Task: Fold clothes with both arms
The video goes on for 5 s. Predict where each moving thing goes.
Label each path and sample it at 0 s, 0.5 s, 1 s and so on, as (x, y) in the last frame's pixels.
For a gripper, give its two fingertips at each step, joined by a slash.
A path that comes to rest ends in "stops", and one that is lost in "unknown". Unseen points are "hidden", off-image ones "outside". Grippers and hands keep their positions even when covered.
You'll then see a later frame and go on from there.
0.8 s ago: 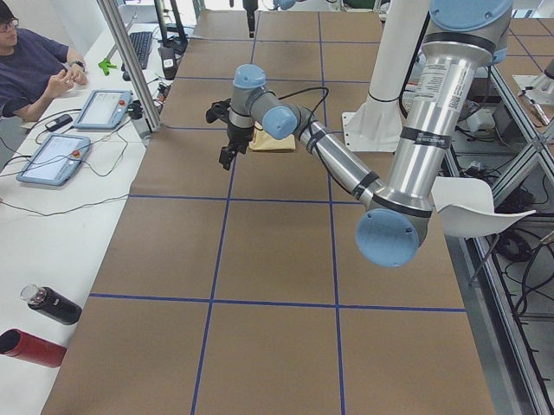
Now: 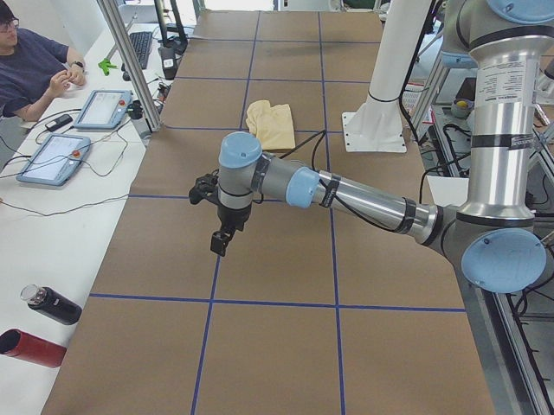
robot's left gripper: (221, 254)/(239, 231) (237, 277)/(251, 251) (240, 278)/(253, 252) (255, 279)/(266, 251) (258, 279)/(267, 251) (264, 296)/(271, 265) (260, 304)/(268, 273) stops

